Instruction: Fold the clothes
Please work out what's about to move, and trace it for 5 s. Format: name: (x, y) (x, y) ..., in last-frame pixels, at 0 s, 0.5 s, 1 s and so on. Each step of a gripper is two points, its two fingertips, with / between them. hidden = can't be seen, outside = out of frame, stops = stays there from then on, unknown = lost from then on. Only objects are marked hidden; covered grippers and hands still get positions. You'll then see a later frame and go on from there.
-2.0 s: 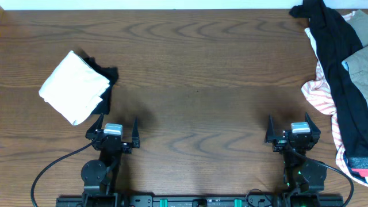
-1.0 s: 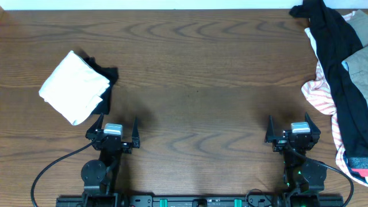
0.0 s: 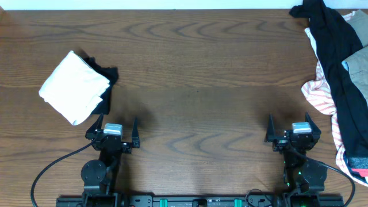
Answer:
robot's left gripper: (106, 115)/(137, 120) (106, 115)/(136, 119) (111, 96)/(140, 99) (118, 96)/(145, 99) stops
robot's right gripper: (270, 115)/(304, 113) (288, 106)/(324, 111) (277, 81)/(311, 80) (330, 48)/(365, 55) (342, 57)/outside (340, 65)/(364, 72) (350, 64)/outside (349, 59)/outside (339, 50)/(363, 58) (346, 59)/outside (357, 65)/(357, 65)

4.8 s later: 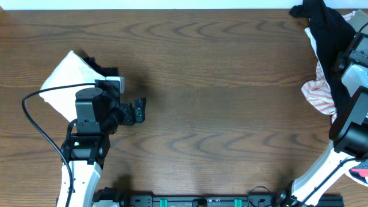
khaki shorts: (360, 58) (359, 53) (328, 63) (282, 76) (253, 79) (238, 80) (237, 81) (237, 81) (237, 81) (236, 80) (233, 77)
black garment: (340, 72) (340, 72) (340, 77) (336, 86) (333, 89) stops
pink and white striped garment: (336, 75) (336, 75) (340, 66) (343, 57) stops
robot's left gripper: (119, 97)/(146, 99) (119, 96)/(146, 99) (119, 95)/(146, 98) (119, 95)/(146, 98) (119, 95)/(146, 97) (133, 100)/(158, 102) (175, 135)/(196, 127) (187, 141)/(206, 132) (196, 133)/(203, 130) (199, 132)/(199, 132) (170, 113)/(171, 113)
robot's right gripper: (351, 62)/(364, 66) (352, 62)/(352, 62) (287, 19)/(287, 19) (199, 50)/(199, 50) (169, 31)/(187, 26) (229, 43)/(259, 38) (272, 51)/(304, 52) (273, 54)/(304, 56) (273, 55)/(304, 57) (273, 57)/(304, 59) (274, 62)/(306, 64)

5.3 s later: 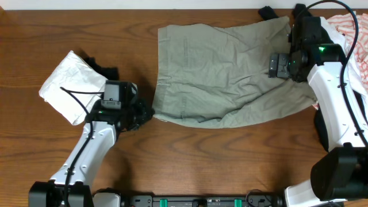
khaki shorts: (228, 74) (227, 75) (225, 76) (224, 76) (224, 77) (224, 79) (225, 82) (227, 85) (228, 85) (224, 89) (215, 97)
robot's left gripper: (154, 110)/(154, 110) (136, 115)/(137, 114) (138, 117)/(143, 113) (139, 117)/(145, 113) (139, 116)/(145, 113) (139, 116)/(145, 112) (139, 116)/(145, 112) (139, 112)/(152, 104) (153, 121)/(164, 113) (158, 122)/(158, 122) (133, 136)/(135, 135)
robot's right gripper: (275, 69)/(307, 71) (278, 77)/(307, 85) (269, 81)/(294, 89) (268, 83)/(288, 91) (276, 92)/(277, 93) (290, 121)/(291, 122) (291, 119)/(302, 124) (288, 111)/(299, 115) (288, 113)/(299, 117) (288, 114)/(299, 119) (288, 110)/(299, 115)

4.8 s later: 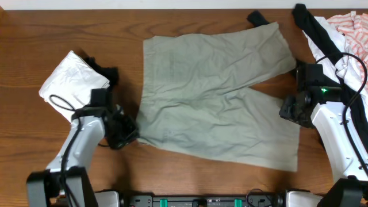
khaki shorts: (217, 95) (212, 99) (212, 99) (212, 99) (212, 100) (212, 101) (212, 101) (212, 101) (218, 102) stops
robot's left gripper: (139, 134)/(140, 134) (129, 130)/(137, 123) (137, 71)/(148, 70) (160, 83)/(170, 83) (160, 85)/(170, 85) (159, 94)/(170, 93) (153, 85)/(168, 84) (147, 83)/(162, 82) (148, 87)/(161, 86) (150, 92)/(163, 91) (147, 92)/(169, 91)
robot's right gripper: (288, 113)/(299, 118) (288, 81)/(303, 86) (286, 67)/(302, 71) (306, 76)/(306, 76) (297, 76)/(297, 76) (338, 73)/(342, 76) (307, 59)/(318, 67) (277, 73)/(289, 77) (289, 82)/(290, 82) (290, 82)/(304, 88) (292, 78)/(315, 88)

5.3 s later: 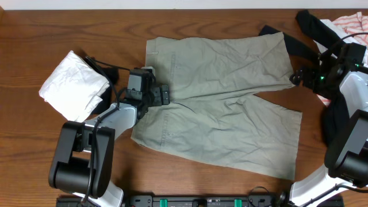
robot's left gripper: (147, 92)/(169, 91) (147, 92)/(169, 91) (147, 92)/(169, 91) (147, 92)/(169, 91) (140, 102)/(163, 101) (124, 122)/(150, 118) (129, 142)/(154, 136) (133, 153)/(153, 142) (144, 145)/(145, 144) (143, 144)/(143, 144) (143, 142)/(143, 142)
robot's right gripper: (292, 78)/(315, 88) (292, 78)/(315, 88) (292, 78)/(315, 88) (292, 78)/(315, 88) (289, 86)/(312, 97) (299, 91)/(324, 104) (285, 117)/(309, 134) (281, 124)/(303, 141) (282, 127)/(300, 141) (278, 140)/(299, 158) (281, 149)/(301, 171)

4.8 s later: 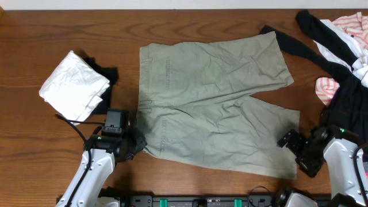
khaki shorts: (214, 105) (214, 105) (214, 105) (212, 106) (208, 111) (205, 106) (210, 91) (209, 87) (207, 79) (206, 76) (205, 74)
robot's left gripper: (143, 142)/(143, 142) (143, 142)/(143, 142) (143, 142)/(143, 142) (140, 146)/(140, 145) (135, 145)/(135, 145) (119, 133)/(120, 133) (127, 94)/(127, 94) (127, 72)/(128, 72) (130, 64)/(130, 63) (122, 70)/(139, 62) (116, 67)/(137, 60)
robot's right gripper: (279, 145)/(299, 167) (279, 152)/(297, 173) (285, 162)/(285, 162) (283, 152)/(283, 152) (291, 145)/(291, 145) (297, 139)/(297, 139) (299, 105)/(299, 105) (283, 81)/(283, 81) (279, 56)/(279, 56) (257, 63)/(277, 74) (258, 70)/(280, 78)

